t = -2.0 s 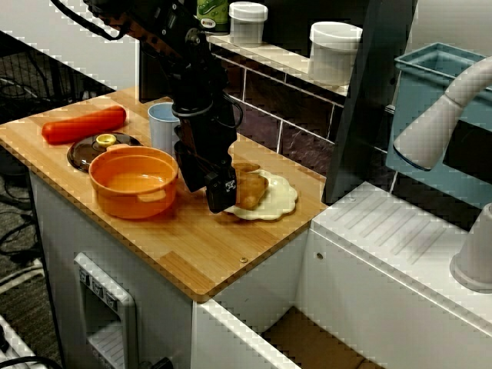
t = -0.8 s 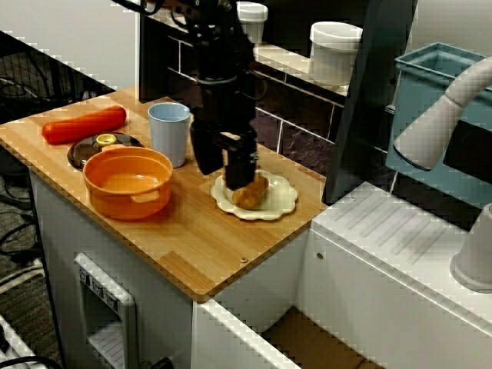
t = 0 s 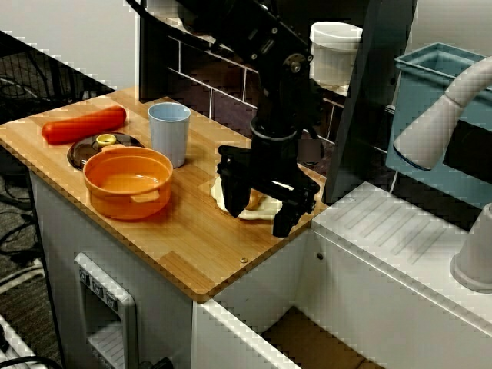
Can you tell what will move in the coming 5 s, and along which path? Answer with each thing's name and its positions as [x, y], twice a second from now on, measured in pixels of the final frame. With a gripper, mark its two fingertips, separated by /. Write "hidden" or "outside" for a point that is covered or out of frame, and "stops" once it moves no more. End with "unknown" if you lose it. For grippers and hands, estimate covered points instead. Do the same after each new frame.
toy chicken piece: [246, 184] [246, 184] [246, 184] [246, 184] [249, 183] [251, 182] [240, 169] [227, 153] [205, 145] [169, 148] [133, 152]
cream scalloped plate: [254, 194] [254, 194] [254, 194] [254, 194] [253, 194] [252, 194] [249, 195] [246, 195] stops
black robot gripper: [235, 214]/[281, 235] [221, 204]/[266, 222] [217, 188]/[264, 200] [220, 185]/[268, 193] [228, 195]/[273, 199] [233, 200]/[272, 203] [223, 189]/[259, 191] [210, 175]/[245, 175] [188, 167]/[221, 167] [152, 170]/[185, 170] [116, 172]/[148, 174]

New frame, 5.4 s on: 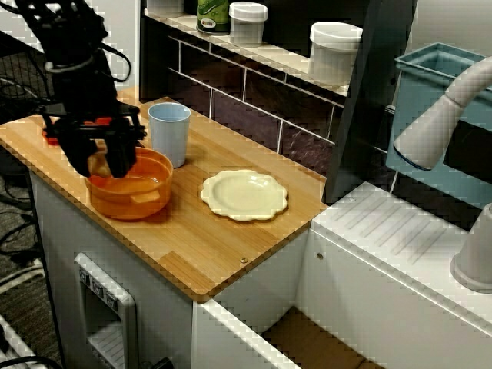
toy chicken piece: [104, 155] [115, 168] [125, 181] stops
black robot gripper: [87, 175]/[119, 176] [94, 173]/[132, 174] [101, 171]/[145, 172] [85, 148]/[127, 147] [77, 139]/[120, 139] [74, 139]/[116, 139] [80, 133]/[122, 135] [83, 124]/[124, 127] [84, 127]/[125, 130] [89, 133]/[129, 139] [98, 135]/[136, 143]

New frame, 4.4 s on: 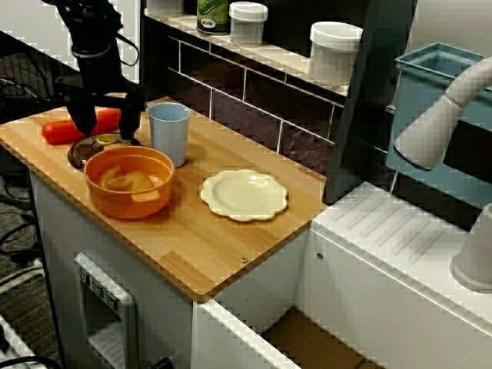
tinted lid with yellow knob: [105, 152] [105, 152] [105, 152] [105, 152] [105, 152] [105, 152] [105, 152] [108, 152] [111, 151] [114, 144] [118, 133]
black robot gripper: [87, 133]/[128, 138] [96, 135]/[135, 142] [95, 135]/[134, 143] [91, 136]/[129, 143] [88, 137]/[127, 145] [88, 139]/[127, 147] [88, 141]/[127, 149] [93, 141]/[124, 148] [98, 141]/[122, 146] [102, 135]/[122, 139] [105, 124]/[125, 128]

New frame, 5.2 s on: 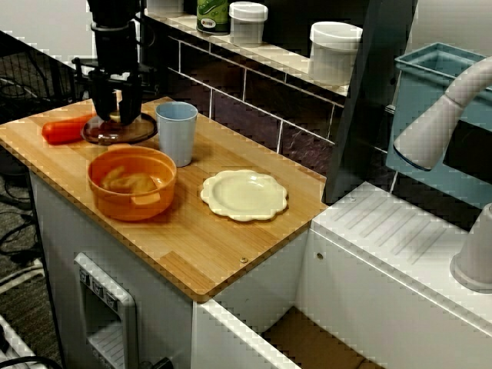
tinted lid with yellow knob: [119, 128] [125, 121] [130, 111] [121, 118] [119, 132] [118, 150] [122, 168] [126, 170] [131, 167] stops
light blue cup: [176, 134] [183, 135] [190, 138] [185, 139] stops
black robot gripper: [107, 120]/[126, 124] [112, 112]/[131, 115] [115, 101]/[135, 105] [105, 108]/[125, 112] [101, 122]/[122, 127] [101, 139]/[121, 146] [105, 155]/[125, 162] [110, 158]/[129, 165] [115, 155]/[136, 161] stops

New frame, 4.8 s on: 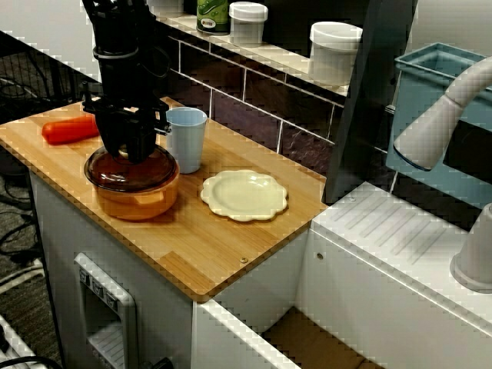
tinted lid with yellow knob: [131, 167] [131, 168] [137, 170] [139, 169] stops
black robot gripper: [115, 155]/[135, 161] [115, 157]/[136, 163] [121, 158]/[141, 164] [120, 156]/[151, 164] [119, 152]/[156, 161] [117, 145]/[155, 153] [116, 138]/[155, 145] [116, 129]/[155, 136] [122, 114]/[160, 122] [137, 113]/[174, 121] [161, 129]/[201, 139]

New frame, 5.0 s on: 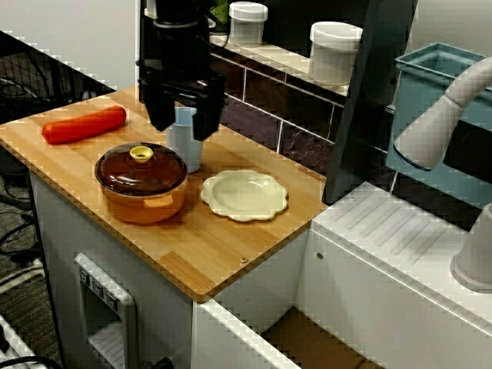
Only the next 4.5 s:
black robot gripper: [161, 129]/[201, 139] [194, 150]/[228, 159] [218, 162]/[233, 166] [214, 176]/[220, 177] [206, 181]/[213, 182] [223, 168]/[230, 169] [222, 173]/[229, 175] [223, 185]/[230, 187] [227, 184]/[234, 186] [236, 184]/[243, 186]

